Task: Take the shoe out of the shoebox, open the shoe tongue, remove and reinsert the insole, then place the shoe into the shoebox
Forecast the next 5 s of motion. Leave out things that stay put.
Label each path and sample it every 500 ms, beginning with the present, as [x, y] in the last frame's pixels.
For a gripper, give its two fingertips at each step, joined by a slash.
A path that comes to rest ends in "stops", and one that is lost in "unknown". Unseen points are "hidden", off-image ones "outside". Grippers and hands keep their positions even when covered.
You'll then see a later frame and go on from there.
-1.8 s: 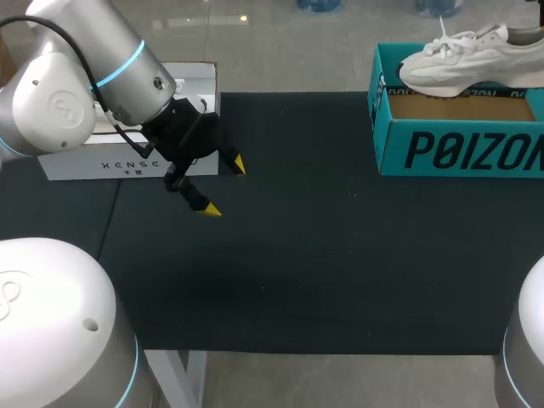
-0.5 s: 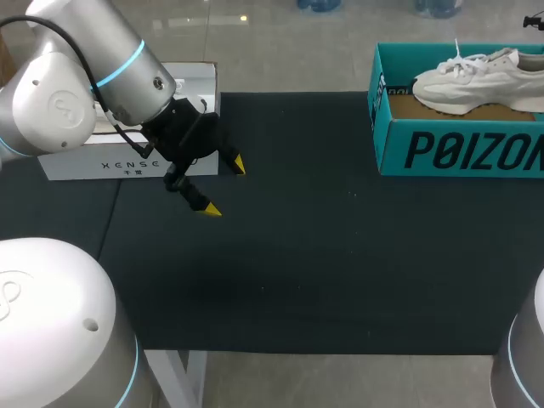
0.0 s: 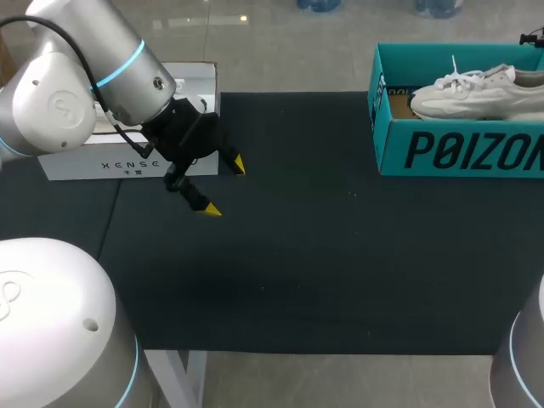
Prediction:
plain white sneaker: [482, 98] [476, 114] [470, 128] stops
left gripper: [222, 215]/[245, 174] [222, 215]/[245, 174] [222, 215]/[245, 174] [222, 215]/[245, 174] [222, 215]/[245, 174] [192, 196]/[221, 158] [163, 178]/[196, 142] [141, 157]/[177, 124] [134, 144]/[169, 111] [125, 136]/[161, 106] [99, 119]/[140, 96]
right gripper: outside outside [525, 123]/[539, 124] [518, 107]/[541, 111] [511, 91]/[542, 99] [505, 92]/[542, 101] [498, 94]/[542, 103] stops

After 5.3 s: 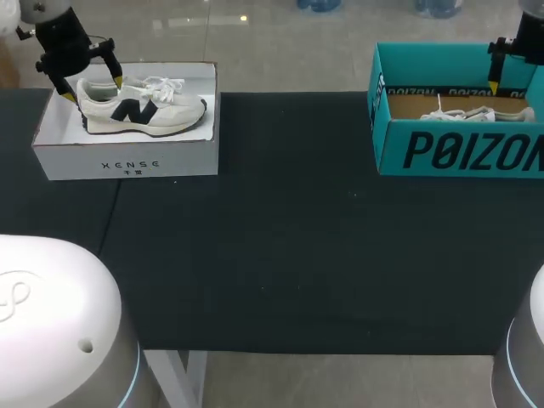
white sneaker with black logo: [139, 108] [139, 108] [139, 108] [139, 108] [139, 108] [139, 108] [139, 108] [139, 112] [136, 105] [133, 75] [129, 36]
left gripper: [76, 103]/[120, 89] [62, 92]/[106, 84] [62, 87]/[105, 83] [58, 86]/[101, 86] [61, 91]/[104, 91] [62, 93]/[104, 95] [67, 97]/[99, 98] [74, 99]/[89, 99] [72, 90]/[81, 90] [64, 57]/[75, 57] [53, 16]/[65, 15]

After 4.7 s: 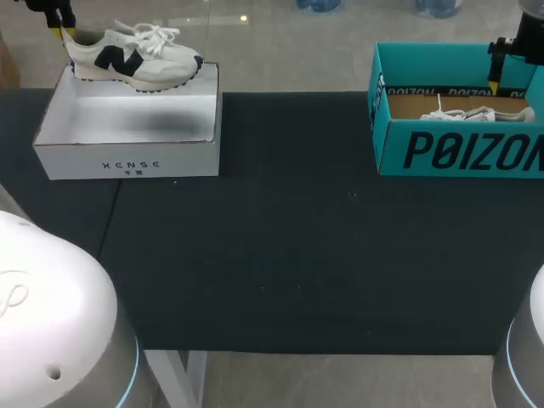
white sneaker with black logo: [132, 59] [127, 21] [124, 25] [170, 68] [217, 126] [254, 183] [264, 197] [265, 189] [274, 179] [294, 196] [310, 225]
left gripper: [61, 39]/[72, 38] [48, 0]/[60, 0] [44, 0]/[56, 0] [87, 41]/[99, 40] [128, 94]/[141, 93] [158, 146]/[171, 143] [169, 159]/[181, 156] [168, 164]/[180, 159] [175, 170]/[188, 163] [197, 187]/[210, 180] [219, 216]/[232, 210]

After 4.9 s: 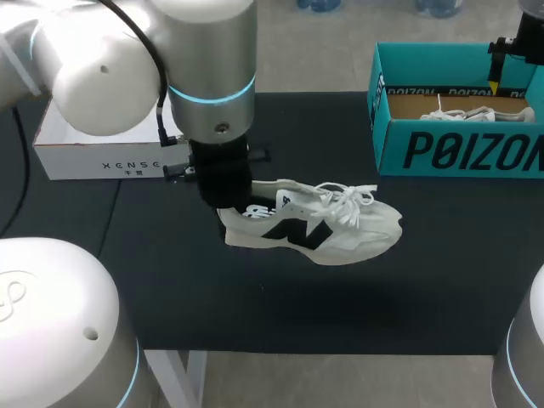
white sneaker with black logo: [309, 221] [316, 242] [321, 259] [321, 264] stops
left gripper: [216, 212]/[229, 206] [232, 234]/[244, 229] [242, 251]/[254, 246] [244, 257]/[257, 252] [217, 253]/[236, 237] [183, 247]/[210, 217] [162, 252]/[193, 217] [151, 264]/[182, 231] [149, 272]/[176, 235] [154, 277]/[177, 238] [162, 282]/[183, 240]

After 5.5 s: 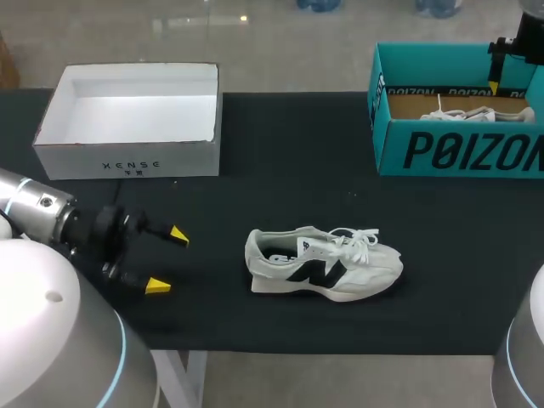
left gripper: [171, 287]/[189, 242] [190, 288]/[203, 243] [209, 289]/[218, 244] [225, 289]/[232, 244] [235, 287]/[242, 243] [245, 288]/[251, 243] [254, 290]/[258, 244] [259, 289]/[263, 244] stops
right gripper: [495, 94]/[542, 104] [495, 94]/[542, 104] [495, 94]/[542, 104] [495, 94]/[542, 104] [495, 94]/[542, 104] [495, 94]/[542, 104] [495, 94]/[542, 104] [495, 94]/[542, 104] [495, 94]/[542, 104] [491, 95]/[541, 105] [474, 100]/[524, 110]

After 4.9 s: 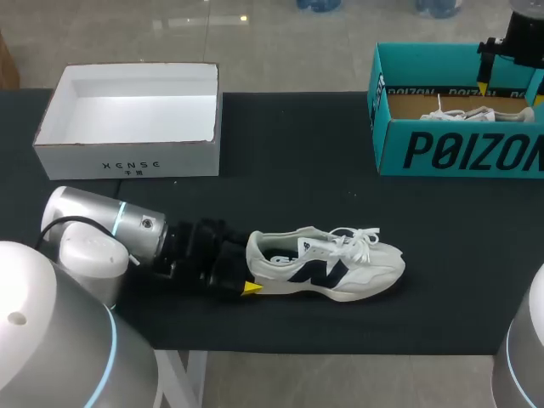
right gripper: [484, 96]/[534, 106] [435, 113]/[484, 125] [386, 131]/[434, 144] [344, 160]/[393, 172] [312, 195]/[363, 203] [298, 220]/[348, 221] [284, 245]/[334, 239] [286, 260]/[336, 252] [300, 261]/[350, 253] [318, 254]/[353, 250] [333, 250]/[355, 247]

